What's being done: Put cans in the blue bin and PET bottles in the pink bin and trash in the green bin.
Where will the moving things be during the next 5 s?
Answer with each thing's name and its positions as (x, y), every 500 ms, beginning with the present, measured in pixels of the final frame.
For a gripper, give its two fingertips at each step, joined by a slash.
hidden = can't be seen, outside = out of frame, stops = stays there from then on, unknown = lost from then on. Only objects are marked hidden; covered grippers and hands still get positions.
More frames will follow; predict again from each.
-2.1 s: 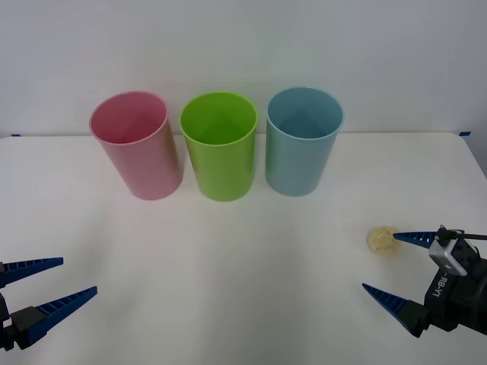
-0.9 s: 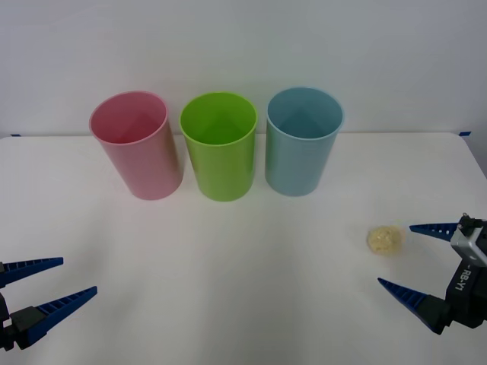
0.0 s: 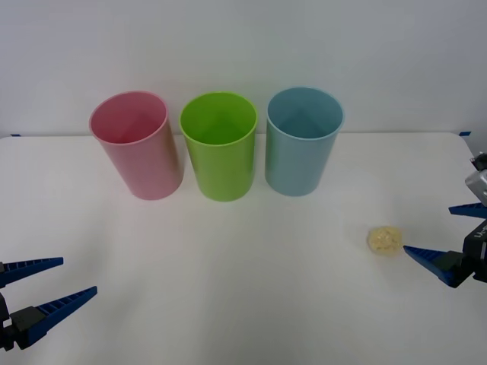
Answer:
robot's right gripper: (407, 249)/(449, 214) (421, 241)/(465, 210) (415, 240)/(458, 213) (404, 239)/(445, 215) (390, 247)/(429, 223) (384, 250)/(421, 227) (380, 258)/(416, 235) (372, 249)/(407, 228) (366, 248)/(400, 228) (363, 249)/(397, 228) (369, 244)/(386, 233)

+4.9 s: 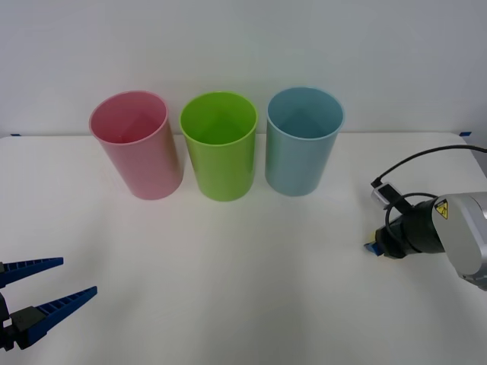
crumpled yellow paper ball: (385, 240) (385, 240) (382, 230) (378, 228) (367, 214) (350, 180) (350, 149) (324, 99) (266, 64) (225, 62) (219, 78)
robot's right gripper: (367, 245)/(388, 232) (377, 239)/(381, 236) (374, 226)/(378, 223) (370, 225)/(374, 222) (348, 212)/(352, 208) (331, 169)/(335, 165) (333, 137)/(338, 134) (310, 84)/(314, 81) (245, 46)/(250, 44) (207, 54)/(212, 51) (204, 74)/(208, 71)

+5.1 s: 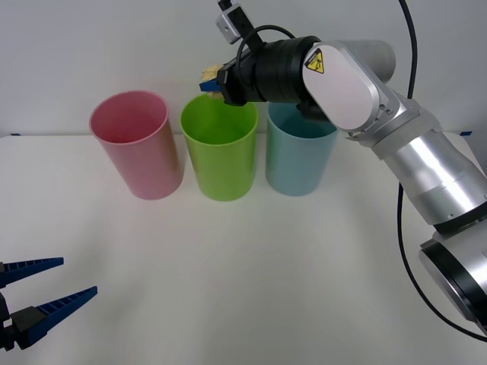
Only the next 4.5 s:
crumpled yellow paper ball: (217, 82) (219, 92) (219, 103) hidden hidden hidden hidden hidden hidden hidden
robot's right gripper: (205, 79)/(209, 75) (208, 90)/(212, 87) (204, 100)/(214, 90) (192, 111)/(224, 82) (189, 98)/(223, 70) (219, 70)/(255, 43) (295, 119)/(329, 82) (351, 209)/(382, 163) (375, 268)/(401, 219) (386, 282)/(411, 231)

